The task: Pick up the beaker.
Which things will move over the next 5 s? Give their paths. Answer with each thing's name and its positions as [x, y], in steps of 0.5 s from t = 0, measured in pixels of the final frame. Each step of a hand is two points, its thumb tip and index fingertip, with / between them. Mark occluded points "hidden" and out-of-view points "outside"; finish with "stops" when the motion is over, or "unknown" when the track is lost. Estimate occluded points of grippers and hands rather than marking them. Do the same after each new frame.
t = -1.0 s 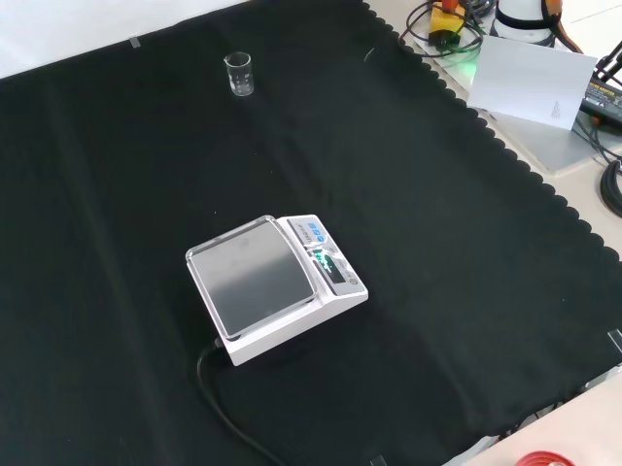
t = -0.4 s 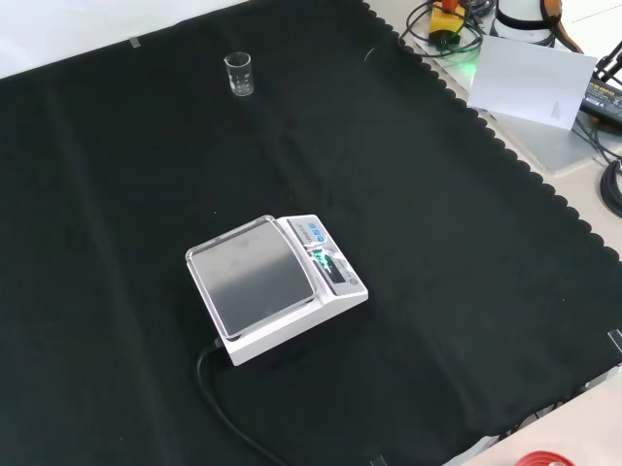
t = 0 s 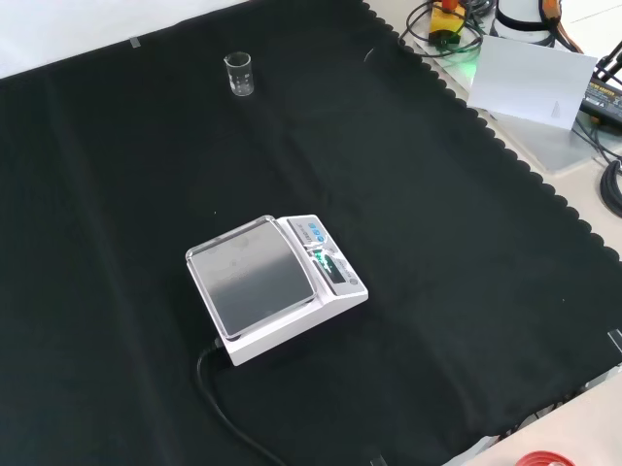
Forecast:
white five-fingered robot hand: outside outside outside outside outside outside outside outside [258, 55]/[206, 48] [264, 62]/[215, 55] [265, 64]/[217, 58]

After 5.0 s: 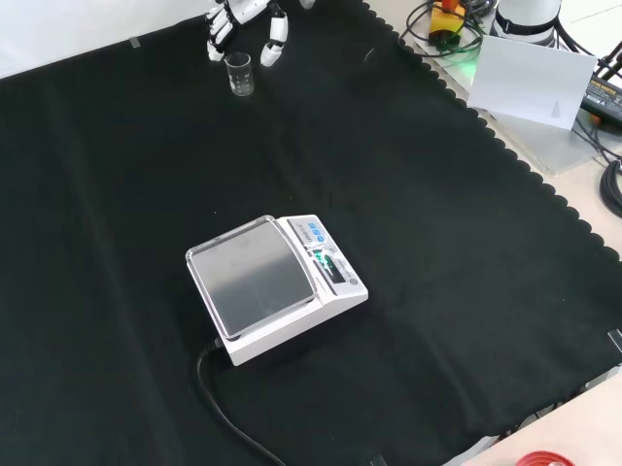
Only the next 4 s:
small clear glass beaker: [240, 74] [240, 74] [240, 74] [244, 75] [245, 76] [242, 70] [240, 63] [239, 57] [237, 52]
white five-fingered robot hand: [265, 64]/[217, 58] [262, 75]/[216, 71] [263, 77]/[222, 76] [259, 76]/[228, 77] [258, 77]/[231, 77] [256, 72]/[228, 71] [256, 67]/[228, 62] [255, 61]/[227, 56] [255, 56]/[227, 51]

